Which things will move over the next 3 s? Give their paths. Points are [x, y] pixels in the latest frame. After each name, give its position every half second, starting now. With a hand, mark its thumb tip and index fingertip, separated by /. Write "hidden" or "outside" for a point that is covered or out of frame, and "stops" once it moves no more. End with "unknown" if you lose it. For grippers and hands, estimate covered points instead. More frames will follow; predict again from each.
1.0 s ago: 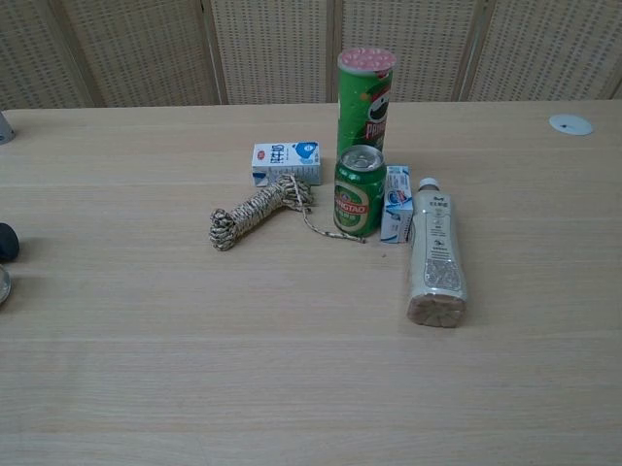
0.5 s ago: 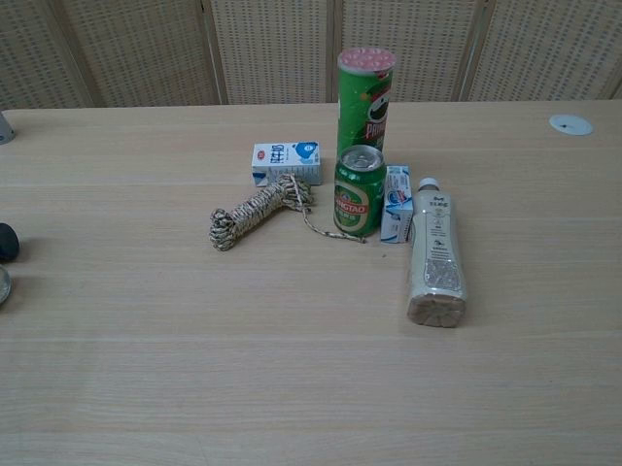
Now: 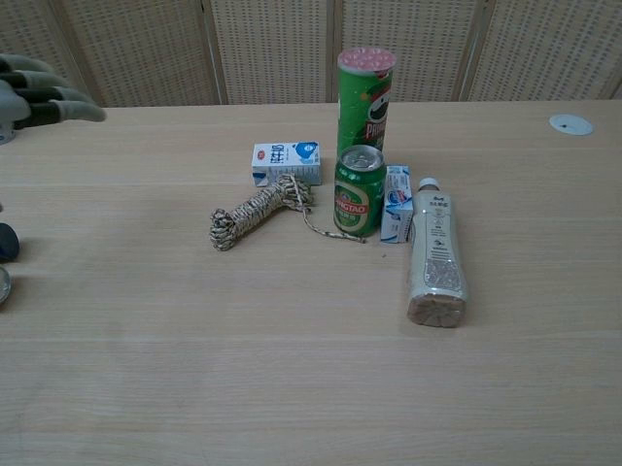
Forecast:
coiled braided rope bundle: [261, 211] [261, 211] [261, 211] [261, 212] [259, 209] [272, 184] [287, 155]
five-fingered robot hand: [1, 208]/[104, 116] [117, 202]/[218, 159] [195, 223]/[294, 198] [203, 228]/[303, 208] [224, 228]/[274, 214] [229, 206]/[280, 185] [231, 177]/[290, 148]

